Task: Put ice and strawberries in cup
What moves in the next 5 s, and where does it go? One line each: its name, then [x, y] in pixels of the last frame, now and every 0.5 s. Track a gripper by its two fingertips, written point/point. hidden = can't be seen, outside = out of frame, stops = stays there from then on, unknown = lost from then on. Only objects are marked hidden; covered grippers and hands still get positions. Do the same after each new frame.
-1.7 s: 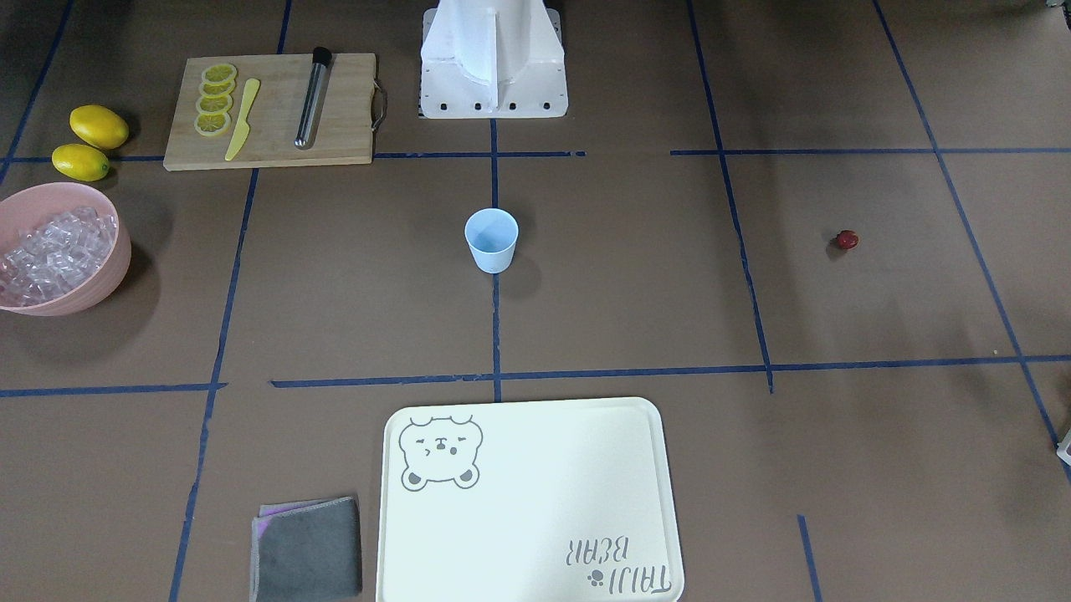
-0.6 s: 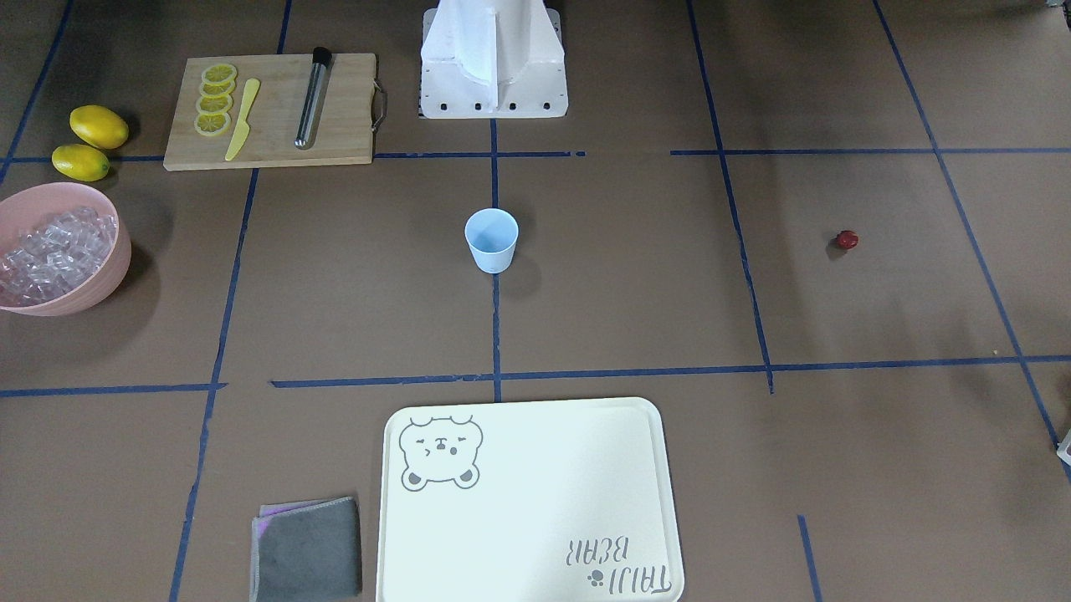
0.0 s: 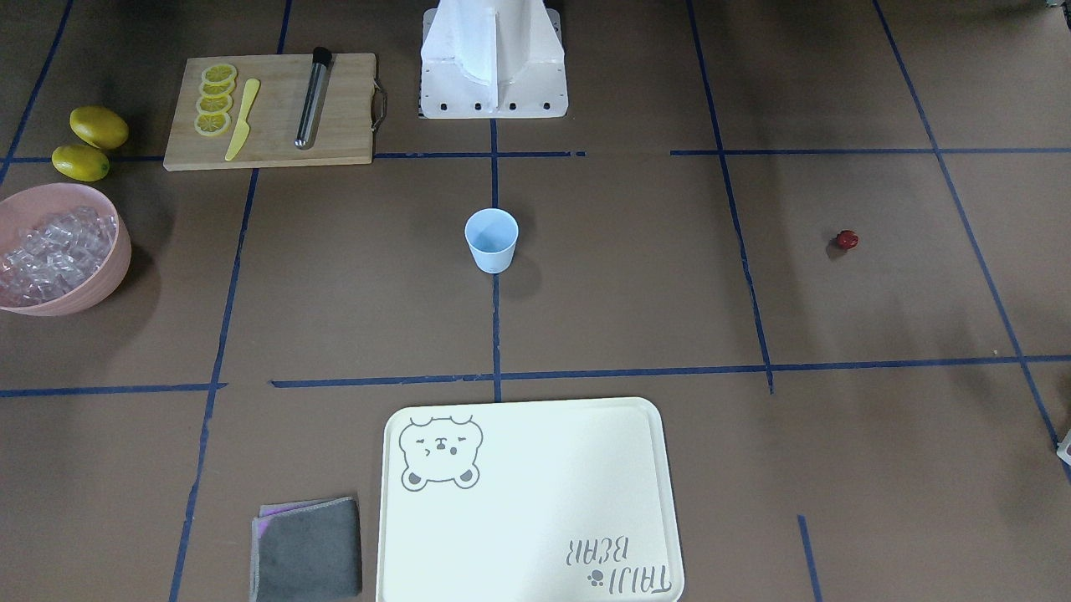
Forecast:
clear ice cube: [60, 261] [60, 261] [60, 261] [60, 261] [60, 261] [60, 261] [60, 259] [63, 256] [158, 248] [254, 240] [350, 233]
robot's right gripper: outside [49, 231]/outside [84, 249]/[20, 274] [89, 250]/[32, 273] [87, 250]/[36, 270] [86, 251]/[44, 268] [87, 249]/[64, 259] [74, 250]/[59, 256] [72, 251]/[56, 257] [183, 248]/[167, 253] [365, 223]/[350, 226]

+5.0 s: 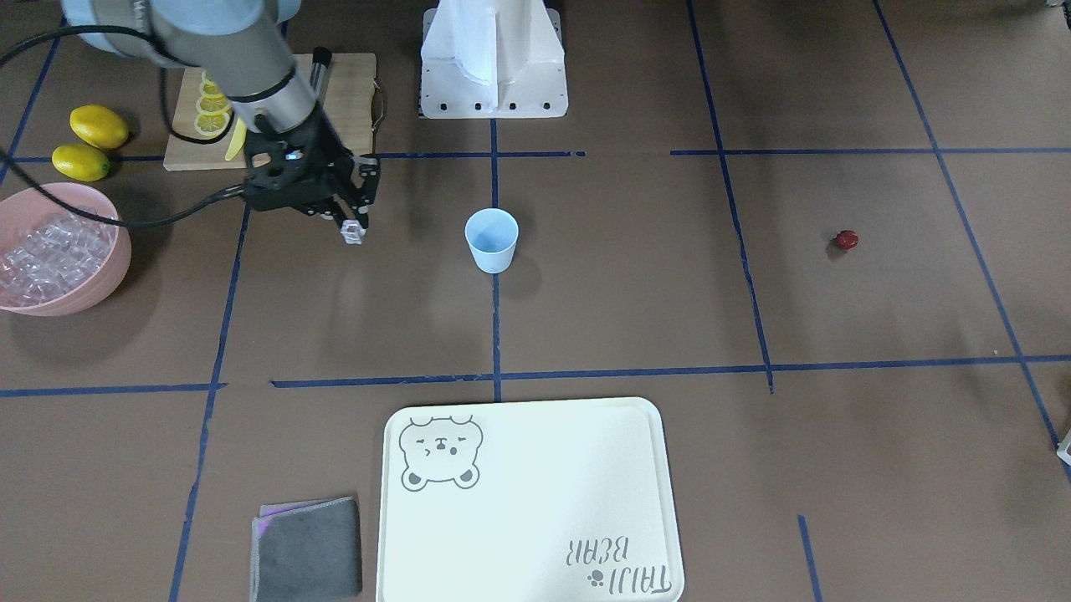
clear ice cube: [351, 232] [412, 223] [473, 214] hidden hidden hidden hidden hidden hidden hidden hidden
robot's right gripper: [367, 223]/[352, 226] [476, 205]/[461, 207] [495, 204]/[481, 205] [502, 205]/[472, 207] [469, 207]/[406, 214] [304, 220]/[233, 234] [122, 232]/[46, 249] [62, 240]/outside [50, 254]/outside [49, 257]/outside [53, 254]/[0, 261]

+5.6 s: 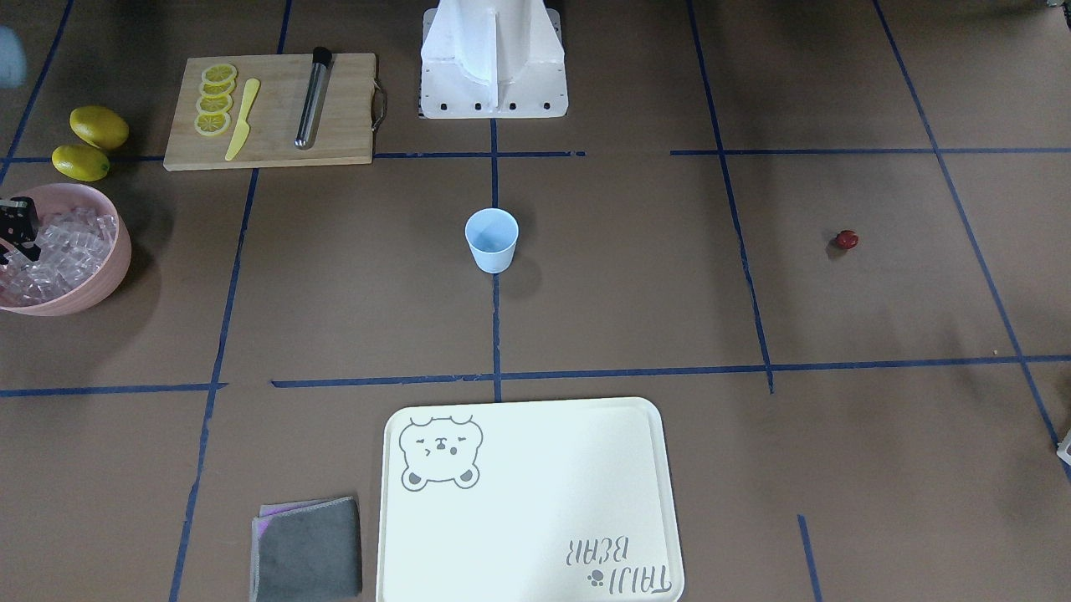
clear ice cube: [20, 261] [88, 259] [156, 257] [243, 246] [349, 226] [455, 206] [491, 230] [494, 246] stops
robot's right gripper: [42, 257]/[13, 260] [42, 253]/[17, 257] [101, 254]/[75, 259] [324, 237]/[300, 241] [470, 204]/[447, 204] [497, 198]/[475, 199] [507, 195]/[465, 196] [499, 196]/[436, 199] [352, 191]/[284, 204] [176, 200]/[105, 220] [106, 204]/[33, 218]

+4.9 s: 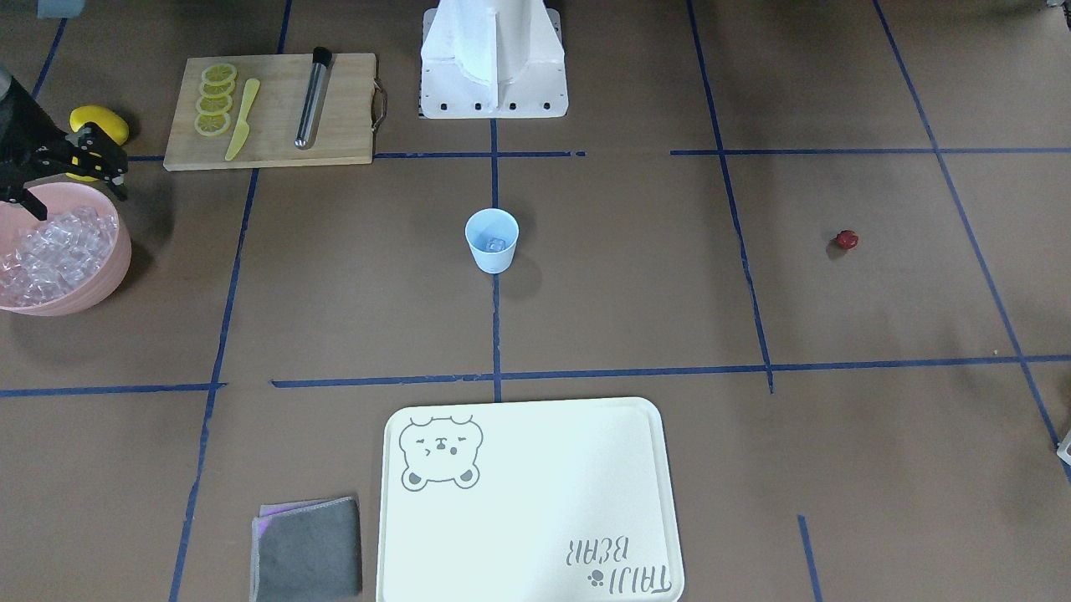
clear ice cube: [54, 236] [54, 236] [54, 236] [54, 236] [54, 236] [54, 236] [54, 236] [55, 236] [76, 234] [173, 228] [270, 221]
robot's right gripper: [112, 200]/[40, 217] [99, 224]/[31, 234] [87, 232]/[25, 241] [78, 230]/[22, 237] [77, 231]/[24, 237] [79, 232]/[30, 238] [84, 231]/[39, 237] [82, 231]/[45, 236] [77, 230]/[57, 233] [105, 231]/[83, 235] [270, 226]/[249, 230]

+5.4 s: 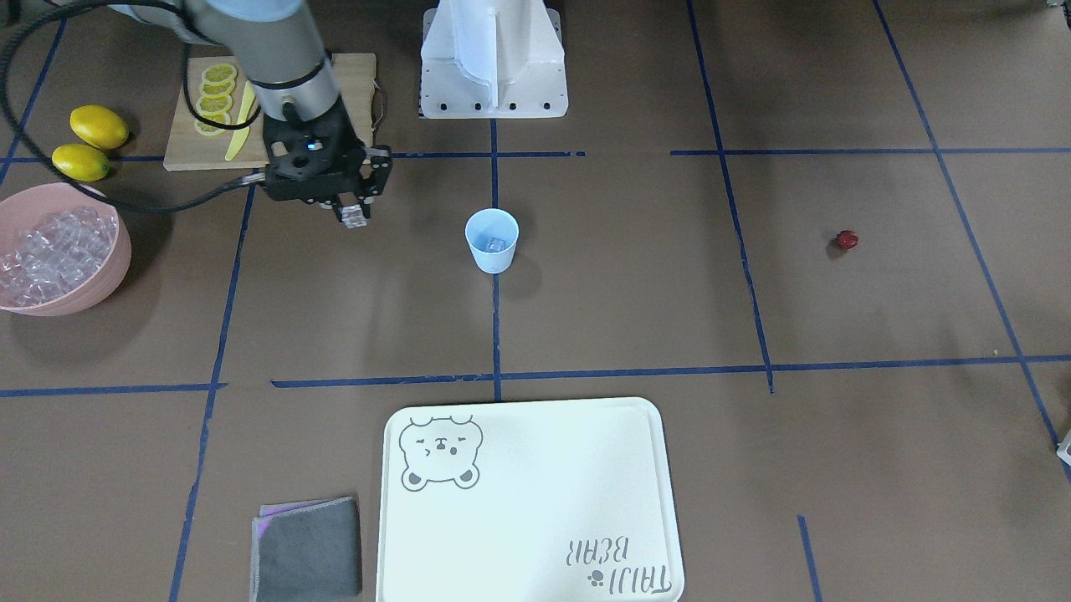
clear ice cube: [353, 216] [407, 214] [460, 213] [488, 221] [492, 239] stops
robot's left gripper: outside/[1069, 167] outside/[1069, 167] outside/[1069, 167] outside/[1069, 167] outside/[1067, 167] outside/[1068, 165] outside outside/[1064, 192] [1042, 227]/[977, 206] [965, 230]/[906, 216] [918, 231]/[864, 221]
robot's right gripper: [408, 209]/[388, 211] [489, 200]/[470, 201] [496, 202]/[477, 203] [511, 196]/[465, 198] [507, 200]/[444, 204] [352, 238]/[278, 250] [66, 251]/outside outside outside outside outside

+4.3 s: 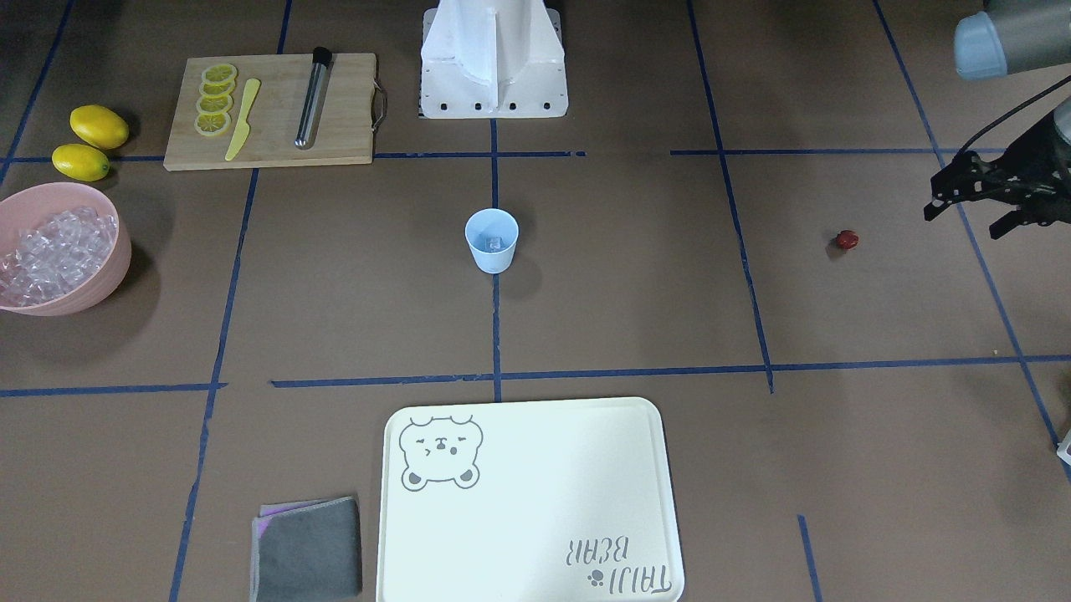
red strawberry: [847, 239] [847, 239] [847, 239] [847, 239] [846, 238] [838, 232] [830, 226] [805, 217] [744, 200] [615, 174] [517, 191]
robot's left gripper: [983, 230]/[923, 213] [937, 229]/[881, 218] [893, 234]/[841, 226] [877, 234]/[825, 227] [868, 235]/[819, 228] [849, 237]/[829, 234] [843, 232]/[825, 229] [813, 217]/[794, 214] [732, 195]/[711, 194] [602, 170]/[582, 172] [509, 193]/[489, 197]

